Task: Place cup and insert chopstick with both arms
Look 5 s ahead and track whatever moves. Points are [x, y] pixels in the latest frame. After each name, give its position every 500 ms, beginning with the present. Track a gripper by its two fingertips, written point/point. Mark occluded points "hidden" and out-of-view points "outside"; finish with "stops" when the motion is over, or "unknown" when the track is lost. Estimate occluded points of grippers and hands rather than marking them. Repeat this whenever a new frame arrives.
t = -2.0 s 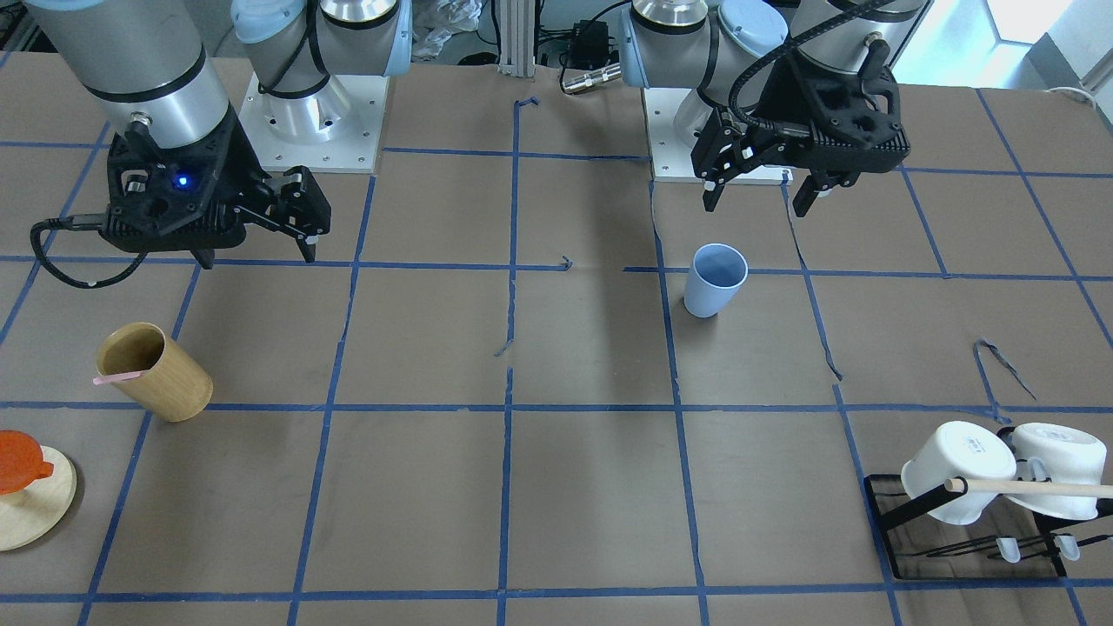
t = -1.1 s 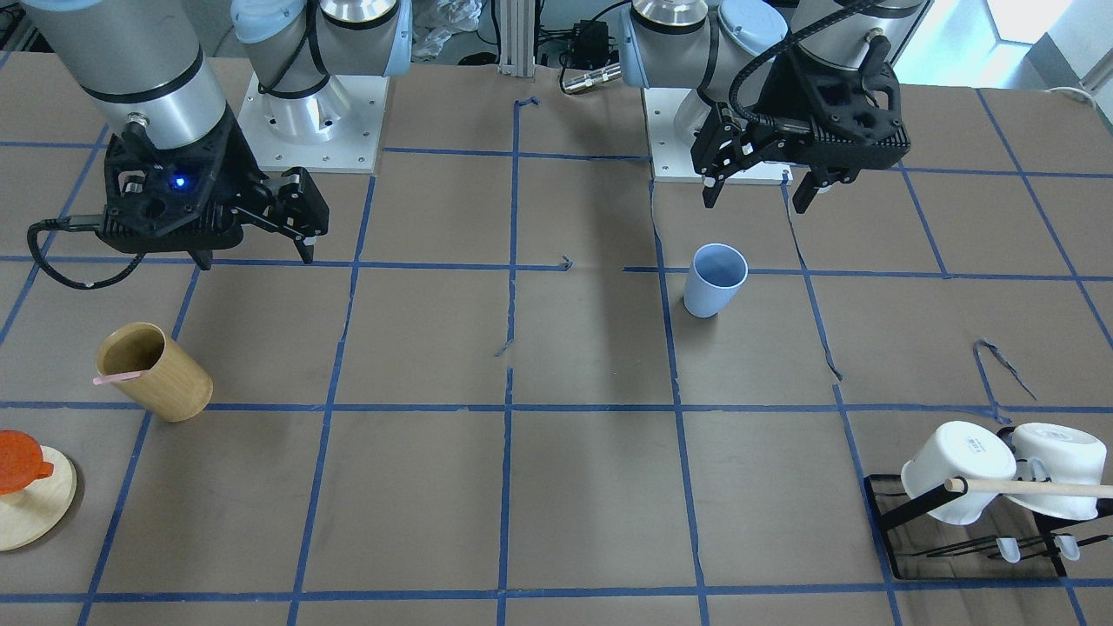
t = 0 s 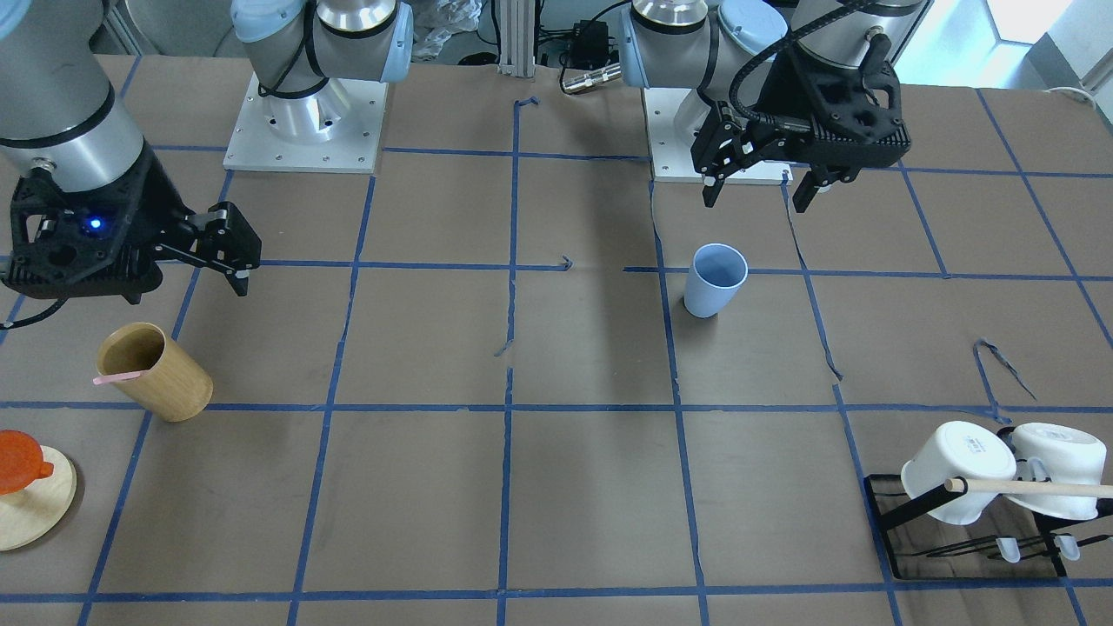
light blue cup: [715, 280] [715, 280] [715, 280] [715, 280] [715, 280] [715, 280] [699, 299] [643, 364] [587, 429] [534, 473] [499, 485]
robot's left gripper: [792, 206]/[711, 202] [792, 206]/[710, 202] [776, 218]/[698, 213] [735, 238]/[670, 236] [717, 265]/[659, 263] [703, 272]/[663, 271] [691, 284]/[688, 285] [676, 326]/[672, 326] [588, 403]/[584, 404] [507, 463]/[503, 463] [500, 472]/[478, 471]
robot's right gripper: [241, 288]/[142, 295] [196, 334]/[89, 355] [150, 353]/[53, 387] [161, 357]/[77, 392] [158, 360]/[83, 393] [138, 368]/[89, 388] [128, 371]/[100, 382] [126, 372]/[102, 381] [122, 374]/[99, 382] [122, 376]/[102, 383] [120, 378]/[111, 381]

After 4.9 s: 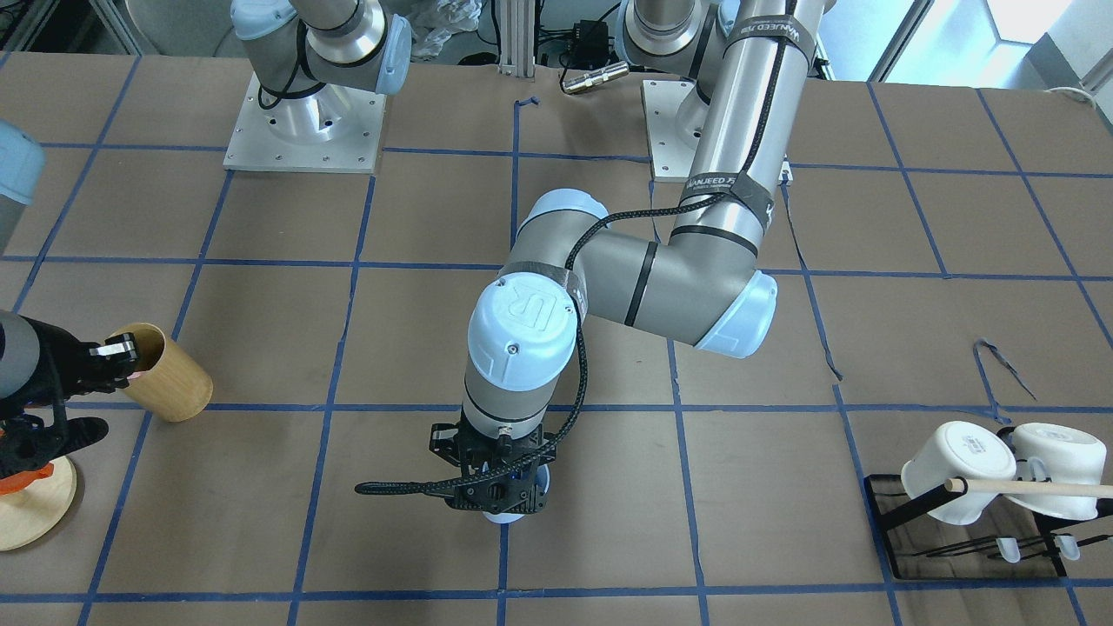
pink chopstick: [139, 376] [146, 356] [153, 335] [178, 324] [315, 362] [452, 400] [471, 419] [471, 435] [471, 450] stops
robot's left gripper: [496, 470]/[482, 469] [526, 465]/[466, 462] [599, 355]/[516, 351] [658, 223]/[578, 220] [739, 213]/[658, 206] [772, 216]/[688, 210] stops
robot's right gripper: [121, 378]/[110, 382] [102, 362]/[93, 365] [80, 312]/[69, 315] [166, 296]/[154, 299] [373, 339]/[362, 341] [465, 373]/[456, 375] [478, 406]/[469, 409] [483, 426]/[472, 428] [496, 410]/[428, 420] [366, 350]/[260, 367] [275, 235]/[171, 255]

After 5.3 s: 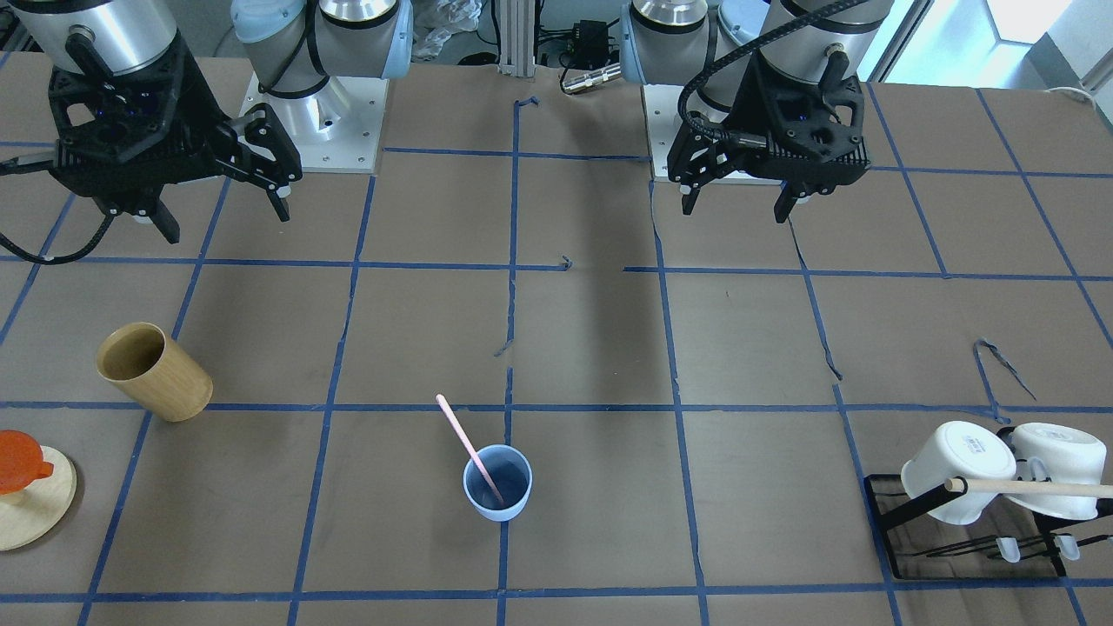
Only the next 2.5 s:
robot's right gripper: [282, 217]/[181, 236] [288, 220]/[190, 230] [288, 222]/[190, 230] [287, 229]/[188, 238] [275, 230]/[172, 238] [258, 228]/[151, 232]

